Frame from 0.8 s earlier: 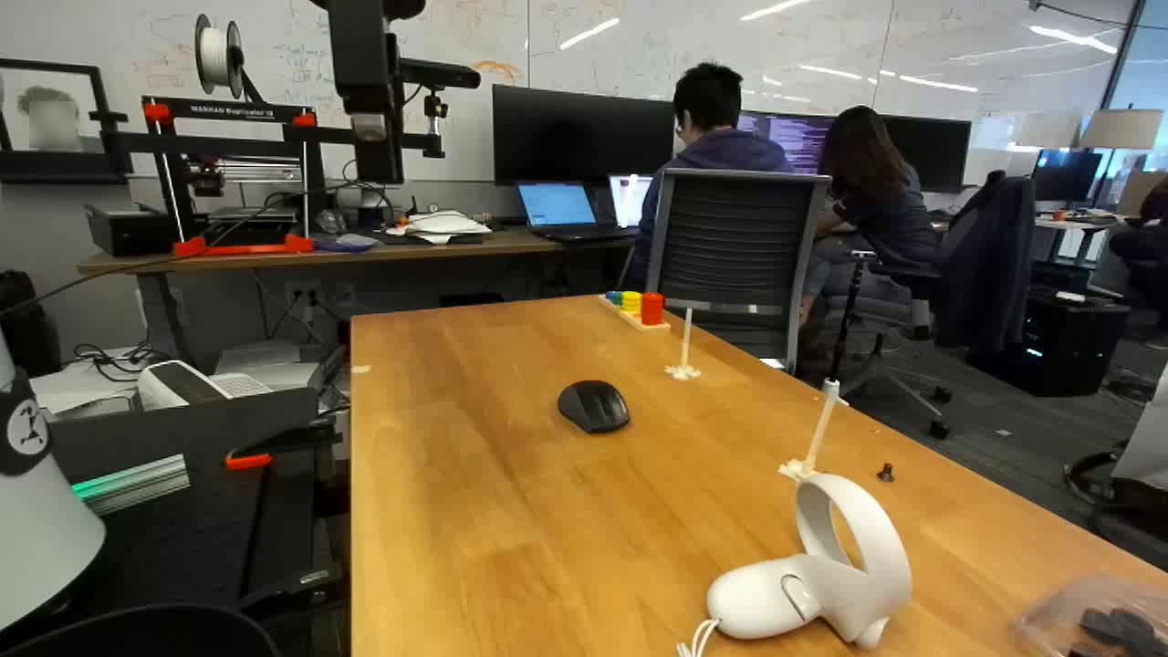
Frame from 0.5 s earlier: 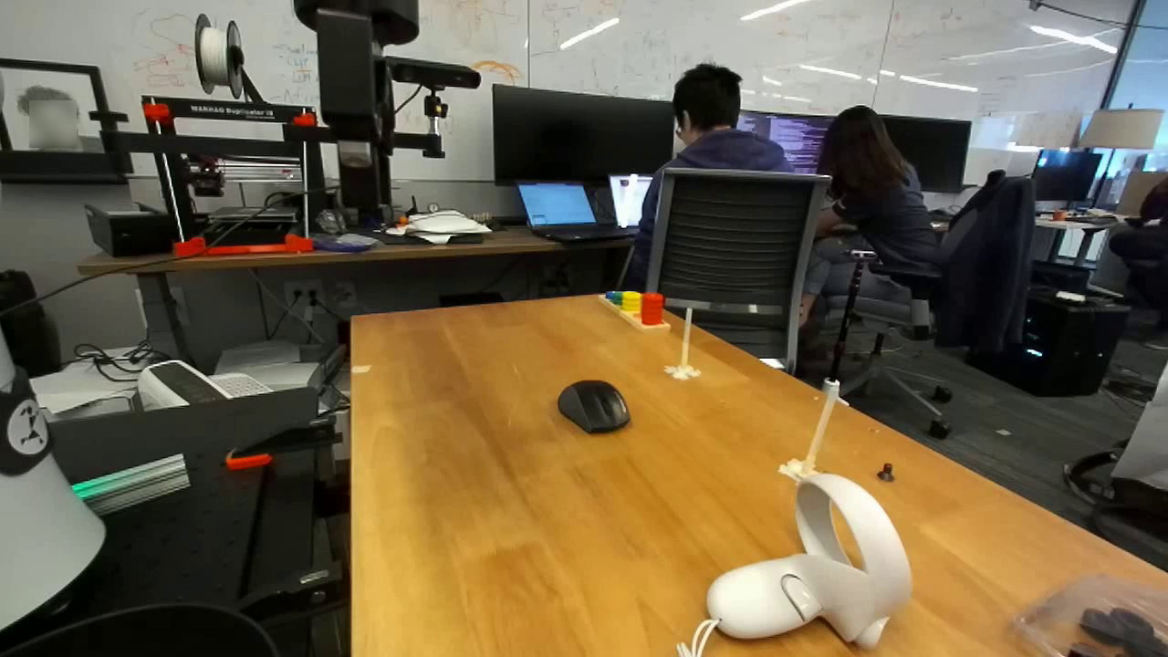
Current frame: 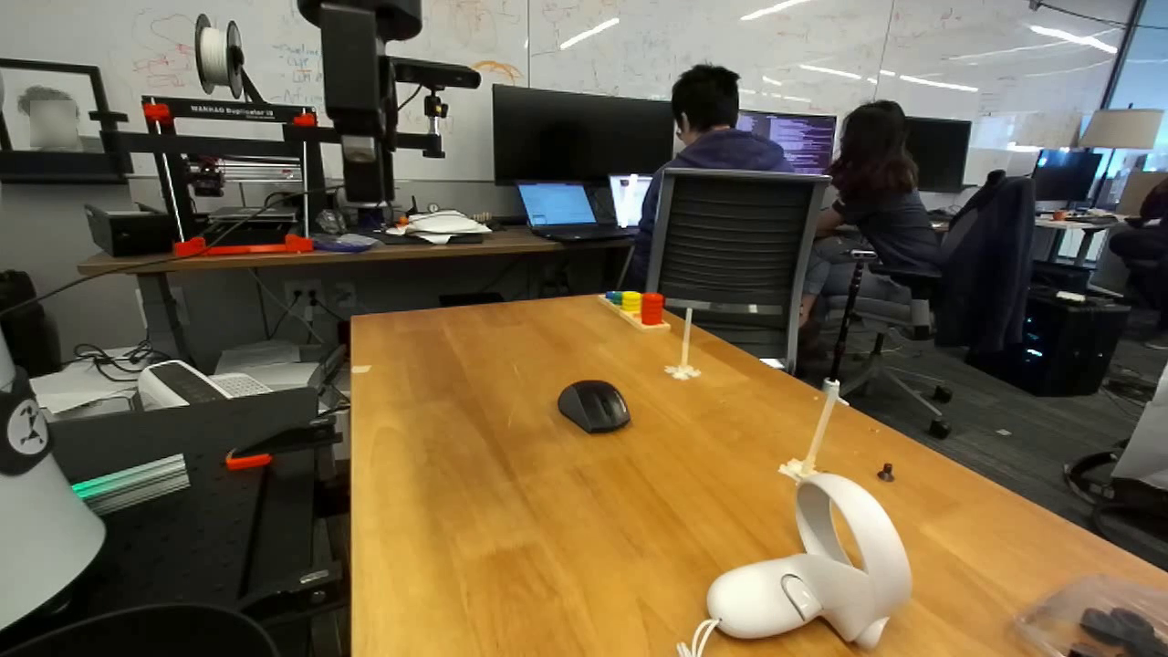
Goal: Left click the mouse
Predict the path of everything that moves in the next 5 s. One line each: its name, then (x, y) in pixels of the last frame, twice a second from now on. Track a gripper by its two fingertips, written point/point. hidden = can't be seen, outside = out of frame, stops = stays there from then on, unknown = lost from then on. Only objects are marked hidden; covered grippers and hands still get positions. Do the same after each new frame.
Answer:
gripper: (367, 205)/(380, 204) (478, 200)/(467, 199) (573, 272)/(563, 266) (620, 304)/(619, 304) (629, 342)/(629, 342) (617, 369)/(617, 369) (613, 380)/(612, 380) (611, 386)/(611, 386) (618, 381)/(618, 381) (627, 346)/(627, 345) (609, 311)/(609, 310)

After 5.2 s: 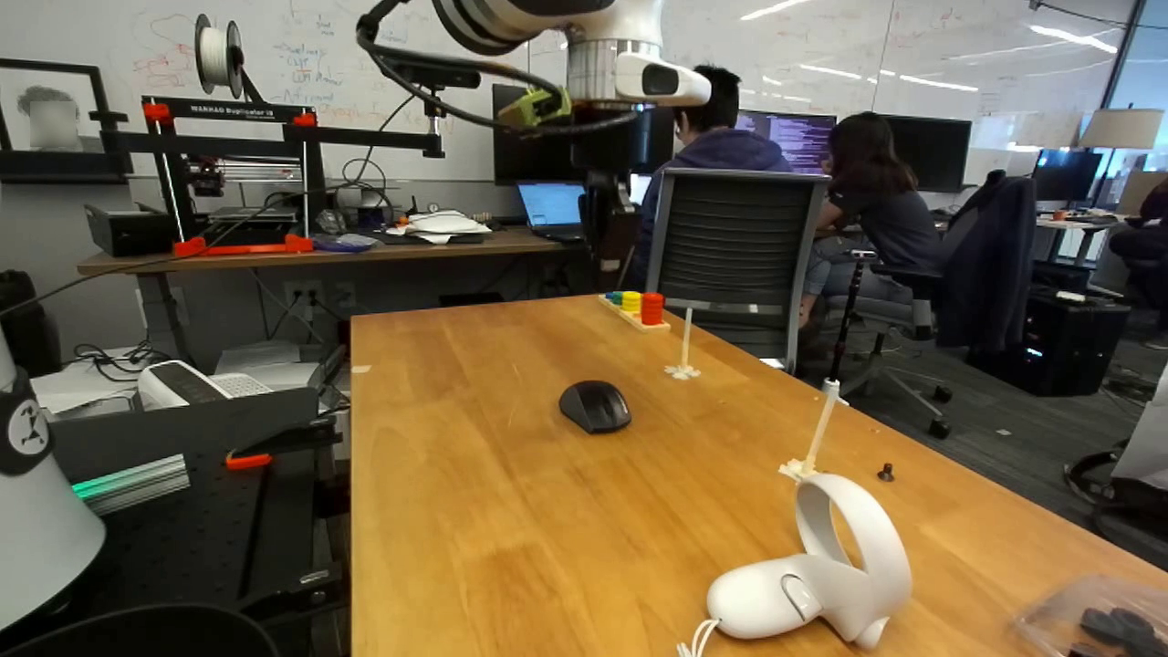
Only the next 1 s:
gripper: (606, 294)/(603, 291) (599, 244)/(577, 236) (589, 221)/(558, 214)

